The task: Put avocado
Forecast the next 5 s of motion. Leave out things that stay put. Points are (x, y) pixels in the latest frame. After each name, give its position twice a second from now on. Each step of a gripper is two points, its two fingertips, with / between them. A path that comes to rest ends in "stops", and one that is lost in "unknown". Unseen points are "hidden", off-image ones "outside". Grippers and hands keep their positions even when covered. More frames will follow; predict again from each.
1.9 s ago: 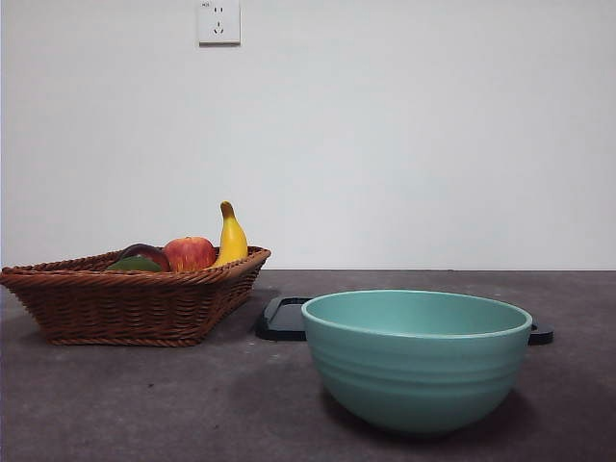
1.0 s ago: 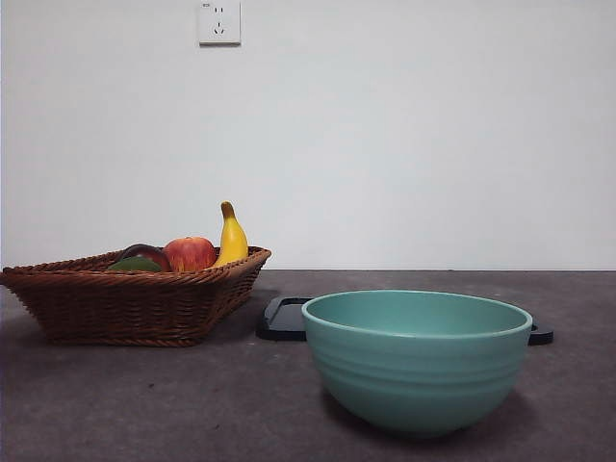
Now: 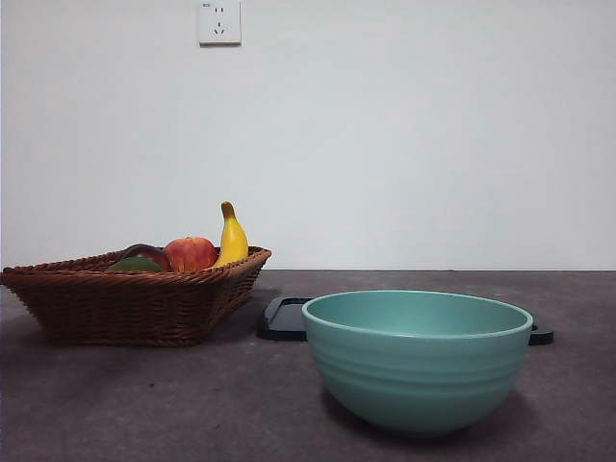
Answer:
green avocado: (134, 277) (134, 277) (134, 277) (134, 277) (134, 277) (134, 277) (133, 278) (138, 232) (195, 101) (310, 102) (380, 259)
left gripper: outside outside outside outside (90, 240)/(167, 231) (102, 278)/(171, 277) (108, 287)/(161, 289) (113, 229)/(163, 239) (163, 103)/(228, 100) (269, 114)/(350, 94) (348, 265)/(422, 270)

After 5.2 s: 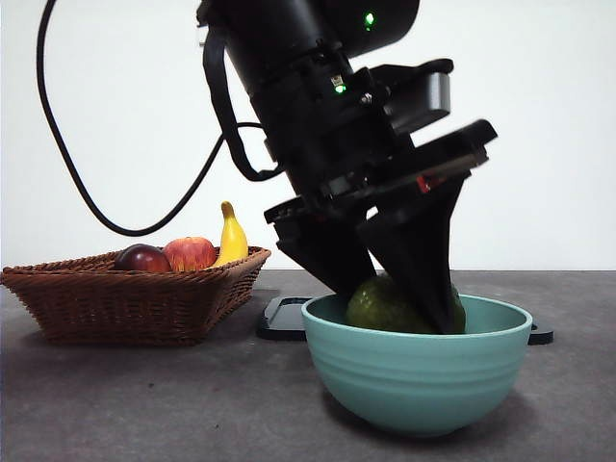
green avocado: (405, 317) (415, 346) (415, 346) (415, 346) (415, 346) (415, 346) (411, 345) (403, 342) (388, 259) (379, 256) (379, 279)
teal bowl: (417, 361) (417, 361) (417, 361) (417, 361) (417, 361) (417, 361) (413, 360) (404, 359) (383, 270) (375, 263) (378, 286)
left gripper: (376, 320)/(449, 335) (390, 345)/(458, 354) (378, 234)/(446, 224) (191, 90)/(240, 58) (65, 53)/(106, 5) (22, 34)/(58, 0) stops
right gripper: outside outside outside outside outside (505, 144)/(569, 190) (457, 279)/(506, 294) (450, 316)/(472, 319) (429, 250)/(438, 249) (416, 248)/(423, 248) (413, 269)/(434, 274)

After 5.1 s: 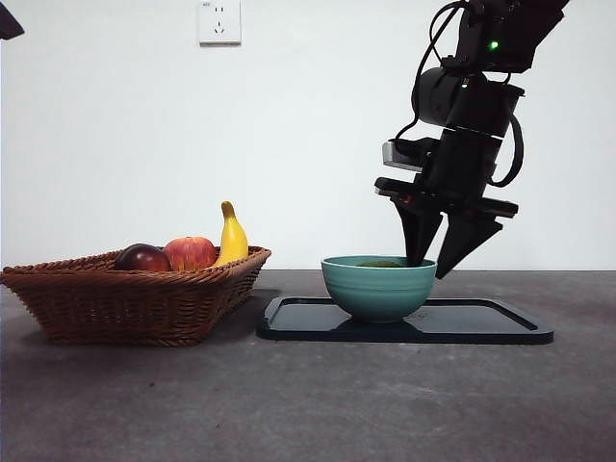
right gripper: (413, 271)/(439, 278) (460, 32)/(494, 43) outside outside outside outside outside outside outside outside outside

